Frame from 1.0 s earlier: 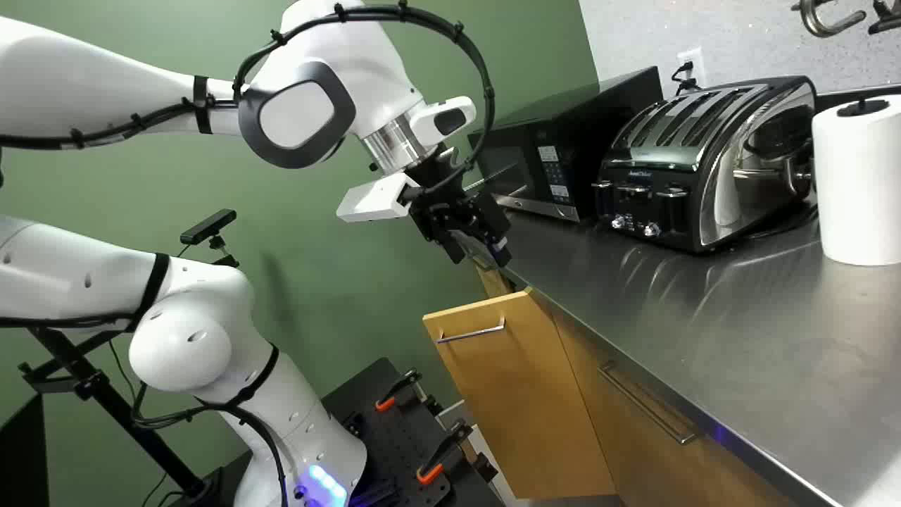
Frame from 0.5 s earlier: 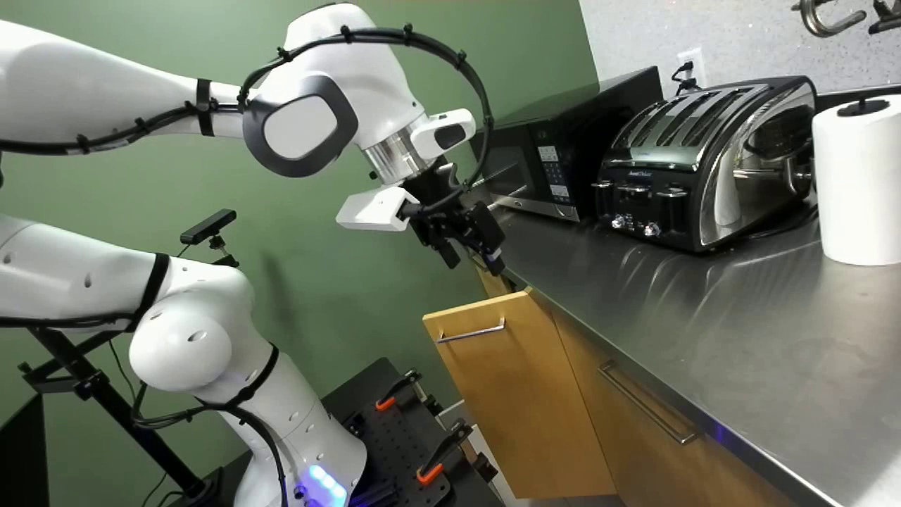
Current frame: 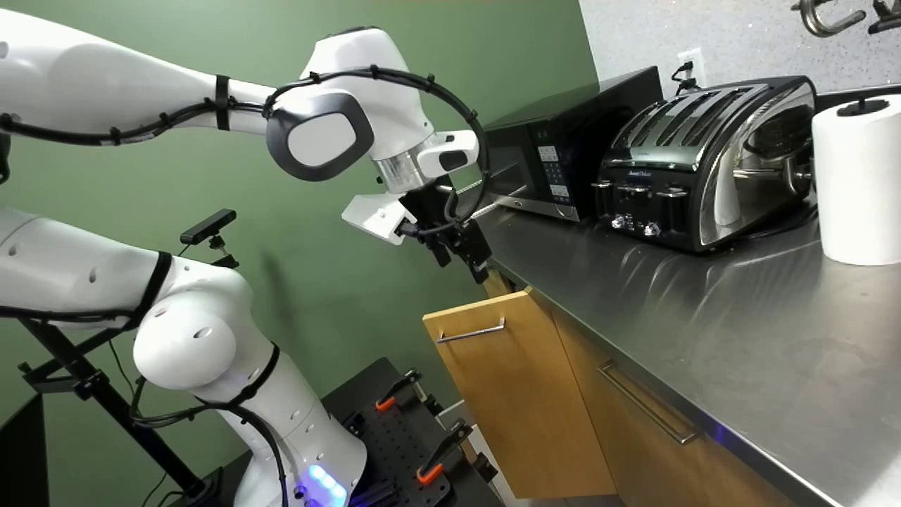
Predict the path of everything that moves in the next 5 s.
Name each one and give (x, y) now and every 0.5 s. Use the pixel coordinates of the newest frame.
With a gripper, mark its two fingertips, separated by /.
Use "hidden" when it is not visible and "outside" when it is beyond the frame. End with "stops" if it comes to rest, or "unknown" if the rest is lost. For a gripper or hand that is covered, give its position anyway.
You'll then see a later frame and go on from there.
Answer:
wooden cabinet door with metal handle: (520, 401) (520, 401) (520, 401) (520, 401) (520, 401) (520, 401) (522, 396) (525, 391) (528, 386) (531, 381) (535, 375)
gripper: (483, 278)/(448, 264) (478, 283)/(443, 269) (481, 298)/(456, 281) (464, 311)/(457, 303) (462, 331)/(462, 331) (457, 328)/(457, 328) (449, 328)/(449, 328) (448, 323)/(448, 323) (453, 311)/(453, 310) (466, 296)/(466, 296) (473, 290)/(472, 290)

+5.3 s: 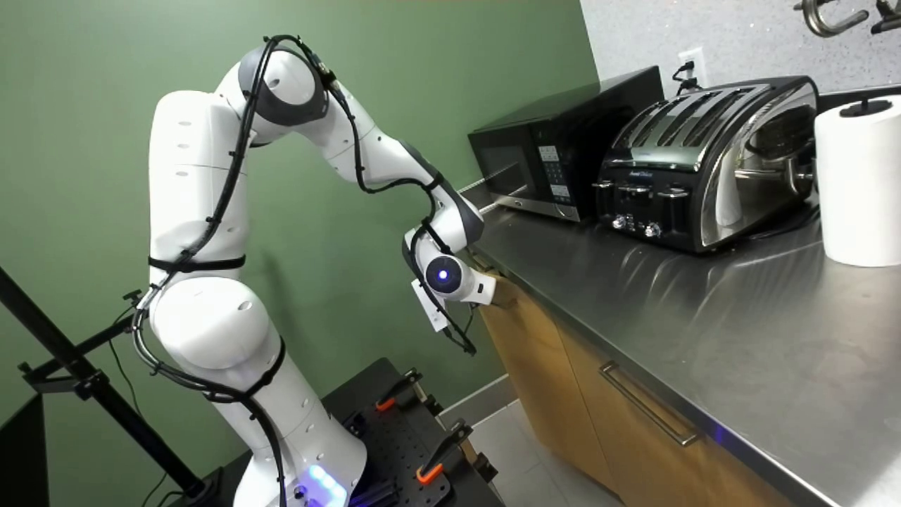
wooden cabinet door with metal handle: (538, 372) (538, 372) (538, 372) (538, 372) (538, 372) (538, 372) (538, 372) (538, 372) (539, 371) (549, 365) (553, 362)
gripper: (467, 291)/(467, 291) (441, 297)/(441, 297) (442, 306)/(442, 306) (453, 317)/(453, 317) (460, 310)/(460, 310) (482, 270)/(482, 270) (461, 278)/(461, 278) (465, 279)/(465, 279) (476, 288)/(476, 288) (492, 275)/(492, 275) (503, 275)/(503, 275)

